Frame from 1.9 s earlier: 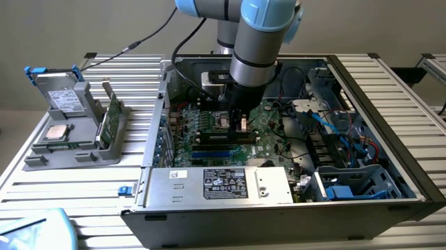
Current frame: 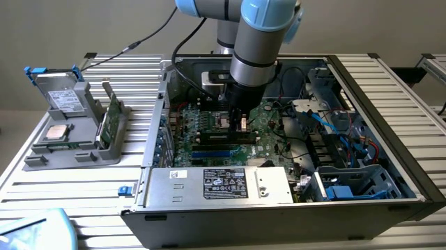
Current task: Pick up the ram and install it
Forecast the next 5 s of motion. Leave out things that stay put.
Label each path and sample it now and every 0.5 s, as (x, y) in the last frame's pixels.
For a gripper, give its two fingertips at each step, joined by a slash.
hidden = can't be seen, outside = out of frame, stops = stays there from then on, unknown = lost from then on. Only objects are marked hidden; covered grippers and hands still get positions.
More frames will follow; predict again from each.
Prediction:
gripper: (231, 135)/(232, 136) (231, 135)/(232, 136) (231, 135)/(232, 136) (231, 135)/(232, 136) (231, 135)/(232, 136) (231, 133)/(232, 138) (230, 130)/(233, 141) (230, 126)/(233, 140) (229, 123)/(232, 138) stops

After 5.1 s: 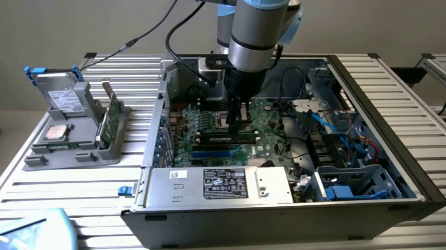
gripper: (230, 122)/(232, 132) (231, 125)/(232, 129) (231, 127)/(231, 127) (231, 127)/(231, 127) (231, 127)/(231, 127) (237, 126)/(237, 127) (243, 126)/(243, 126) (243, 128)/(243, 128) stops

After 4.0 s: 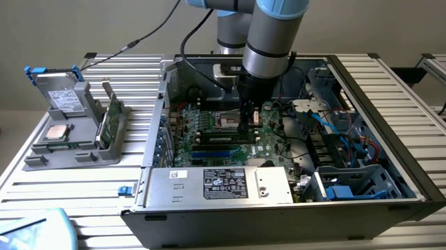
gripper: (242, 130)/(242, 130) (242, 131)/(242, 131) (242, 131)/(242, 132) (242, 132)/(242, 132) (241, 132)/(242, 132) (241, 132)/(242, 132) (241, 130)/(241, 130) (235, 130)/(235, 130) (229, 130)/(229, 130) (224, 130)/(225, 131) (223, 131)/(223, 131)

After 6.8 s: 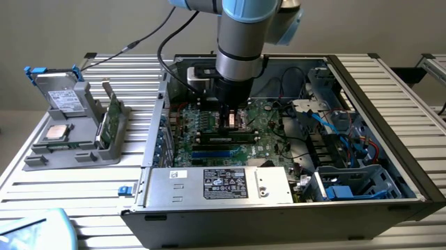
gripper: (223, 132)/(223, 132) (223, 133)/(223, 133) (223, 132)/(223, 132) (225, 129)/(225, 129) (231, 128)/(231, 128) stops

